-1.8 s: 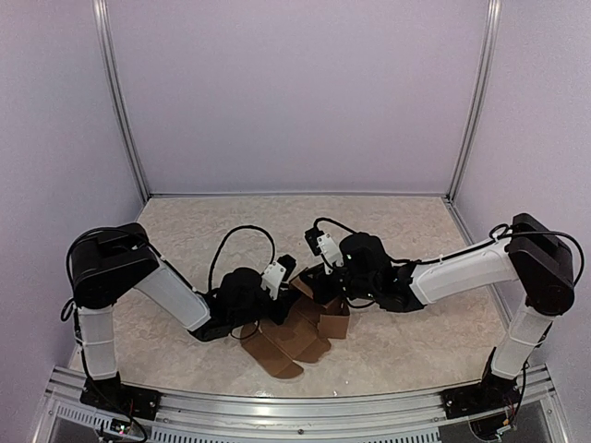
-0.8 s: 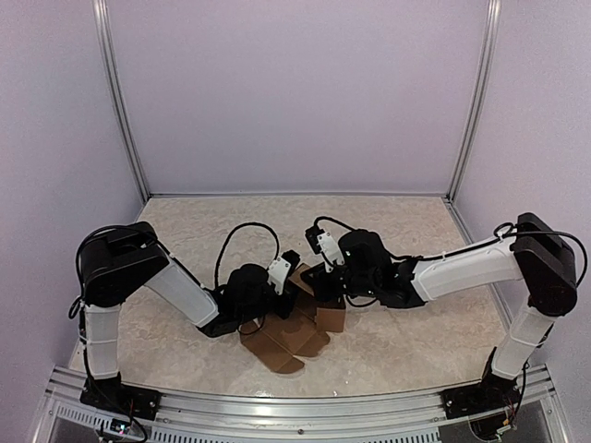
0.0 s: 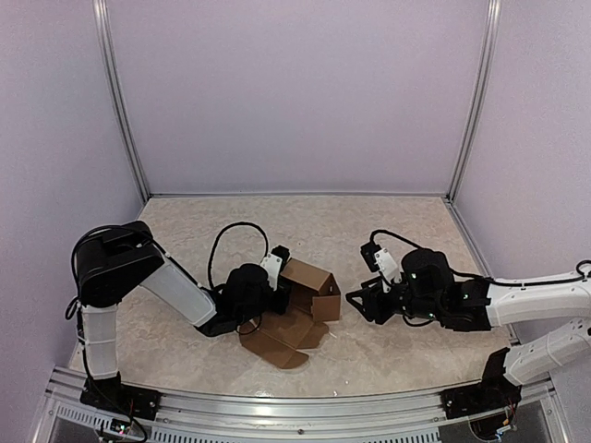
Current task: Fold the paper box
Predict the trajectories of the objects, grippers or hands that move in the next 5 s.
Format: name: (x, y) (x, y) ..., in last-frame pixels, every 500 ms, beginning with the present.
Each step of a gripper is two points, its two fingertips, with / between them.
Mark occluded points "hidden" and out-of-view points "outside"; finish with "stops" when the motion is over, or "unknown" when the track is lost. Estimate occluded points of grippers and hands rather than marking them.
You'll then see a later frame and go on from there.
brown cardboard box: (291, 313) (292, 313) (293, 313) (297, 314) (302, 313) (304, 310) (305, 309) (306, 308) (309, 308) (310, 314) (309, 325)
robot's left gripper: (289, 281)/(290, 281) (289, 281)/(290, 281) (288, 281)/(289, 281) (285, 283)/(286, 283) (283, 284)/(284, 284) (279, 285)/(280, 285) (276, 285)/(277, 285) (275, 292)/(296, 294) (275, 296)/(302, 303) (265, 274)/(288, 282) (259, 248)/(259, 248)
robot's right gripper: (347, 297)/(362, 286) (335, 308)/(347, 299) (320, 301)/(328, 295) (316, 295)/(327, 289) (313, 288)/(326, 283) (311, 279)/(320, 276) (314, 273)/(315, 273) (313, 273)/(314, 273) (313, 271)/(314, 271) (312, 276)/(312, 276) (297, 291)/(298, 290)

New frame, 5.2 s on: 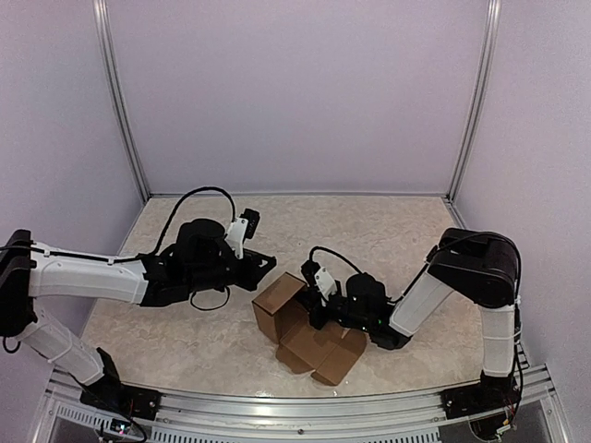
robot's left gripper: (274, 262)/(274, 262) (292, 279)/(292, 279) (298, 279)/(298, 279) (298, 279)/(298, 279) (297, 279)/(297, 279) (260, 260)/(272, 261) (268, 291)/(274, 291) (278, 299)/(283, 298) (280, 299)/(285, 299) (281, 298)/(285, 298) (283, 295)/(287, 294)

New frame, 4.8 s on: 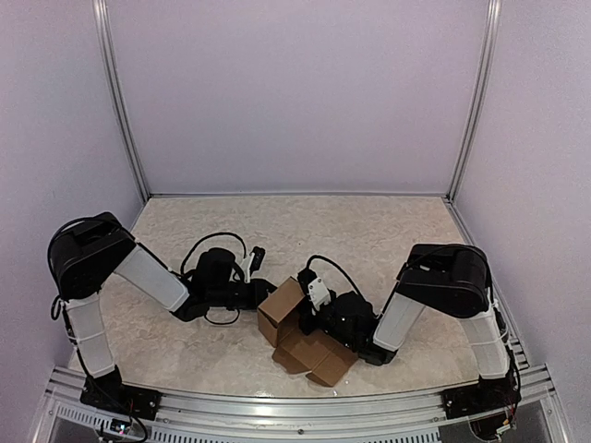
robot's left gripper: (282, 296)/(286, 296) (282, 295)/(286, 294) (271, 291)/(276, 291) (253, 286)/(261, 286) (242, 282)/(250, 283) (247, 289)/(256, 290) (254, 292)/(262, 293) (259, 294)/(267, 295) (263, 298)/(271, 298) (268, 301)/(276, 302) (271, 300)/(279, 300)
robot's right gripper: (292, 293)/(292, 293) (293, 292)/(293, 292) (295, 295)/(305, 287) (298, 298)/(316, 284) (305, 314)/(323, 293) (291, 338)/(307, 316) (274, 330)/(291, 310) (274, 332)/(292, 315) (268, 332)/(286, 316) (270, 328)/(279, 319) (271, 330)/(276, 324)

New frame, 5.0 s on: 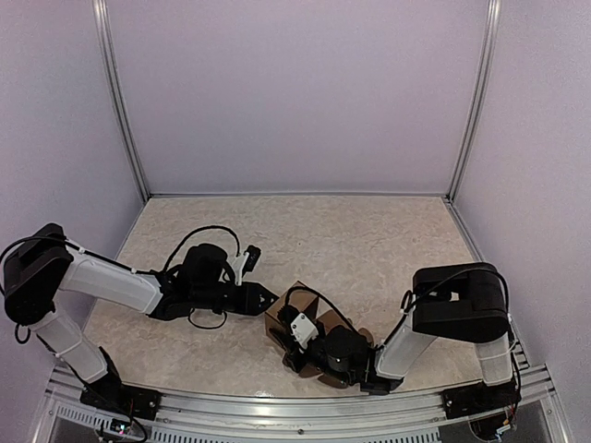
robot's left gripper: (271, 300)/(278, 301) (274, 300)/(282, 300) (277, 300)/(284, 300) (276, 299)/(283, 299) (259, 302)/(269, 302) (237, 288)/(250, 289) (237, 254)/(253, 259) (254, 262)/(270, 270) (271, 280)/(285, 289) (275, 283)/(289, 290) (274, 287)/(286, 293)
robot's right gripper: (271, 330)/(276, 324) (272, 327)/(273, 327) (271, 328)/(272, 328) (273, 325)/(273, 325) (274, 328)/(280, 320) (281, 327)/(297, 307) (308, 322)/(327, 299) (360, 321)/(386, 312) (373, 347)/(392, 353) (363, 349)/(376, 358) (348, 342)/(358, 351)

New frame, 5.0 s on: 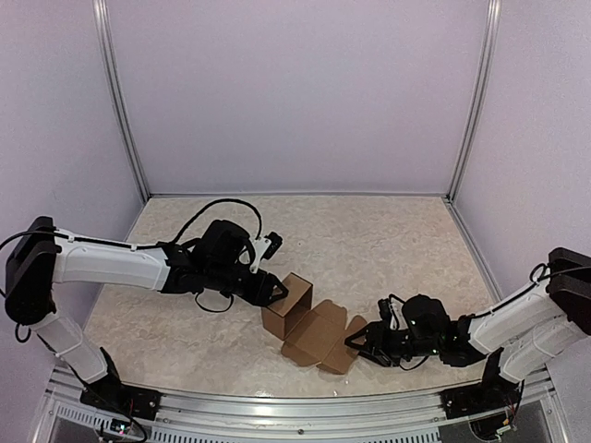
brown cardboard box: (313, 324) (309, 322) (304, 312) (295, 298) (299, 283) (310, 288) (317, 288) stops
robot's left gripper: (274, 287)/(286, 293) (269, 287)/(281, 292) (263, 288)/(277, 293) (238, 266)/(255, 271) (224, 260)/(243, 264) (225, 262)/(244, 266) (223, 270)/(242, 274) (229, 274)/(249, 280) (247, 285)/(266, 299) (261, 285)/(276, 304) (270, 276)/(284, 293)
robot's right gripper: (347, 342)/(357, 350) (345, 344)/(349, 346) (344, 325)/(344, 325) (335, 295)/(335, 295) (333, 272)/(334, 272) (324, 269)/(324, 268) (323, 279)/(323, 278) (322, 279)/(324, 254) (352, 265)/(367, 235) (376, 266)/(397, 247) (375, 278)/(396, 261)

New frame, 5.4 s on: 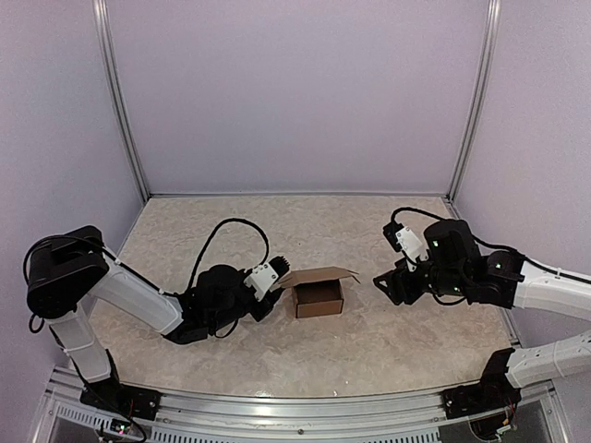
brown cardboard box: (318, 292) (318, 292) (318, 292) (315, 293) (312, 296) (310, 297) (308, 298) (308, 295) (310, 281) (312, 283) (313, 285)
robot's left gripper: (275, 273)/(285, 286) (279, 278)/(284, 285) (281, 282)/(282, 284) (281, 282)/(281, 283) (276, 283)/(277, 283) (275, 285)/(275, 285) (273, 287)/(273, 287) (273, 288)/(273, 288) (281, 278)/(281, 278) (286, 281)/(286, 281) (293, 282)/(293, 282)
robot's right gripper: (375, 281)/(397, 265) (375, 282)/(396, 267) (374, 285)/(395, 270) (368, 290)/(387, 274) (358, 295)/(371, 277) (350, 290)/(357, 279) (348, 285)/(351, 279) (345, 281)/(345, 281) (332, 273)/(332, 273) (331, 277)/(331, 277) (337, 281)/(337, 281)

